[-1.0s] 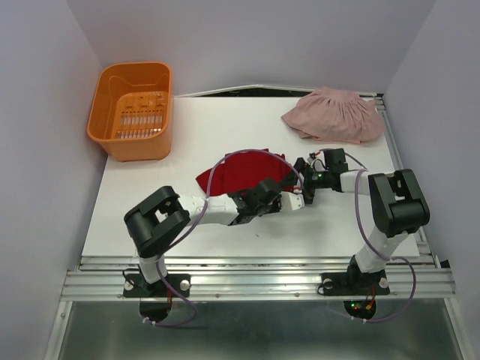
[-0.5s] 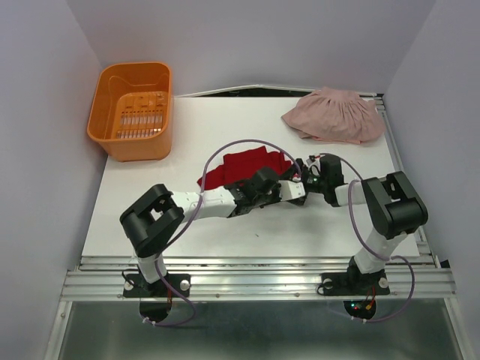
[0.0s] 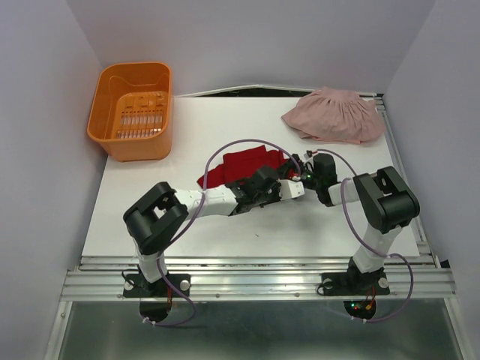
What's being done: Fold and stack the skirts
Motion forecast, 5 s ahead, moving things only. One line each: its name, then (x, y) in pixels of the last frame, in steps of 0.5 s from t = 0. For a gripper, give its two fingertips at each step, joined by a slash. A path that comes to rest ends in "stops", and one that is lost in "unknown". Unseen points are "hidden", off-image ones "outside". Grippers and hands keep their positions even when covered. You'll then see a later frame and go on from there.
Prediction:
red skirt: (245, 169) (245, 169) (251, 148) (260, 134) (268, 112) (291, 97) (315, 99) (333, 110) stops
robot's left gripper: (274, 191)/(274, 192) (271, 187)/(274, 199) (232, 141)/(245, 159) (224, 159)/(237, 175) (225, 159)/(238, 176) (226, 159)/(239, 176) (226, 160)/(239, 178) (225, 165)/(238, 182) (225, 166)/(237, 183) (221, 163)/(235, 181) (222, 157)/(237, 175)
robot's right gripper: (267, 174)/(276, 187) (272, 179)/(273, 180) (269, 144)/(271, 144) (275, 130)/(277, 129) (286, 106)/(288, 105) (305, 92)/(308, 91) (345, 92)/(348, 92) (353, 120)/(355, 122) (355, 115)/(364, 122) (365, 101)/(383, 109) (336, 90)/(347, 93)

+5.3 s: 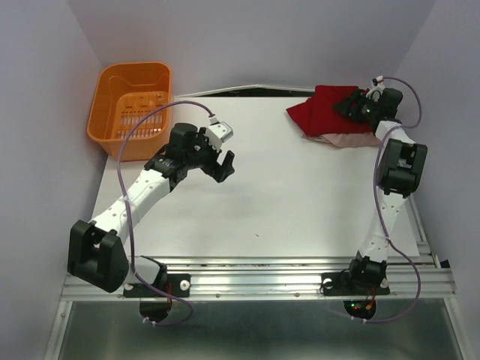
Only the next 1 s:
robot's left gripper: (218, 154)/(234, 170) (208, 146)/(226, 159) (189, 143)/(210, 153)
robot's right gripper: (335, 107)/(345, 112) (341, 93)/(353, 98) (338, 143)/(358, 138)

